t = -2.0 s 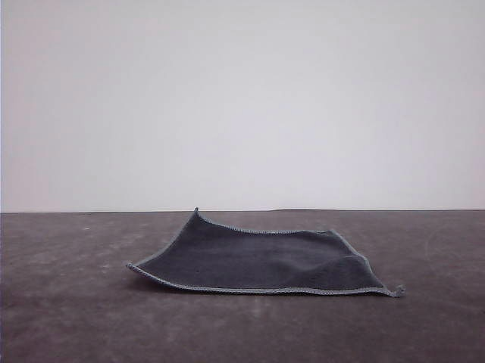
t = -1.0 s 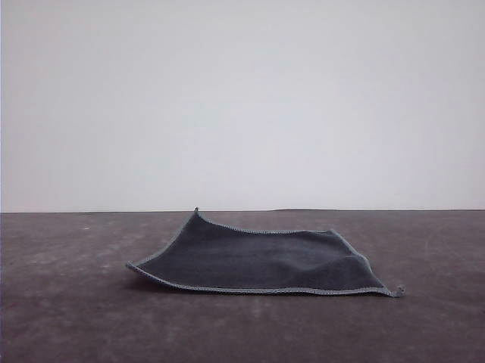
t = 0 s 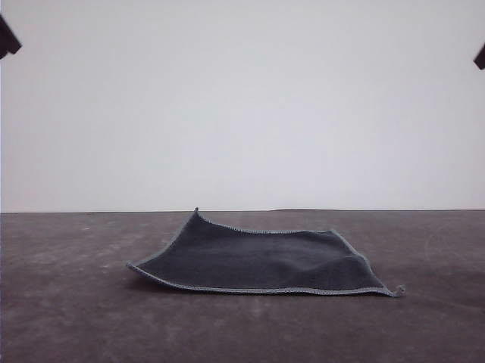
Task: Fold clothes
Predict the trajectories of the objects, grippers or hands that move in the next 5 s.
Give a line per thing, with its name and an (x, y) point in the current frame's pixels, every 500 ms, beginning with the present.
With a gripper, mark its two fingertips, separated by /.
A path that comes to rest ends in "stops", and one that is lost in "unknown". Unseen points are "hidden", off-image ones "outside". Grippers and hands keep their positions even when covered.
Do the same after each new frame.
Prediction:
grey and purple cloth: (258, 261) (258, 261) (258, 261) (258, 261) (258, 261) (258, 261) (258, 261) (258, 260) (258, 259) (263, 255) (264, 246)
robot's left gripper: outside/(18, 29) outside/(18, 23) (31, 125)/(64, 101) (117, 202)/(145, 182) (164, 231)/(188, 216) (187, 234)/(209, 220) (189, 237)/(209, 223) (206, 234)/(209, 232) (199, 224)/(199, 224) (196, 231)/(196, 231) (196, 204)/(196, 204)
robot's right gripper: (466, 61)/outside (461, 58)/outside (425, 124)/(467, 152) (360, 205)/(392, 233) (339, 222)/(362, 250) (306, 213)/(323, 237) (297, 213)/(314, 237) (307, 227)/(308, 228) (307, 226)/(307, 226) (311, 217)/(311, 217) (319, 195)/(319, 195)

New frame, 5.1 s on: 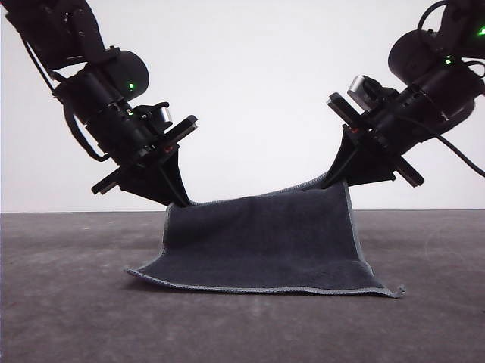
grey and purple cloth: (264, 244) (260, 254) (259, 257) (261, 272) (261, 272) (261, 272) (261, 272) (259, 271) (266, 264) (219, 253) (193, 259)
robot's left gripper: (194, 205)/(194, 205) (179, 206)/(179, 206) (156, 240)/(179, 223) (103, 124)/(126, 106) (16, 135)/(43, 116) (2, 135)/(29, 115) stops
robot's right gripper: (319, 191)/(319, 191) (334, 208)/(334, 208) (340, 217)/(353, 229) (370, 135)/(384, 151) (387, 141)/(403, 157) (384, 217)/(412, 240) (359, 253)/(387, 278) (317, 256)/(337, 278) (347, 270)/(347, 270) (261, 202)/(261, 202) (163, 192)/(187, 224)

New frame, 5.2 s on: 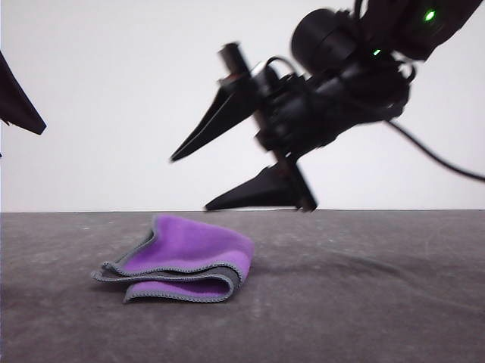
robot's left gripper: (3, 133)/(30, 113) (3, 133)/(30, 113) (3, 133)/(30, 113) (15, 124)/(20, 120) (23, 116)/(23, 116) outside outside outside stops
robot's right gripper: (172, 159)/(194, 198) (278, 139)/(306, 165) (369, 128)/(398, 144) (427, 156)/(444, 161) (426, 149)/(429, 150) (426, 149)/(429, 150) (426, 149)/(428, 150) (426, 148)/(428, 149) (426, 148)/(428, 149) outside outside

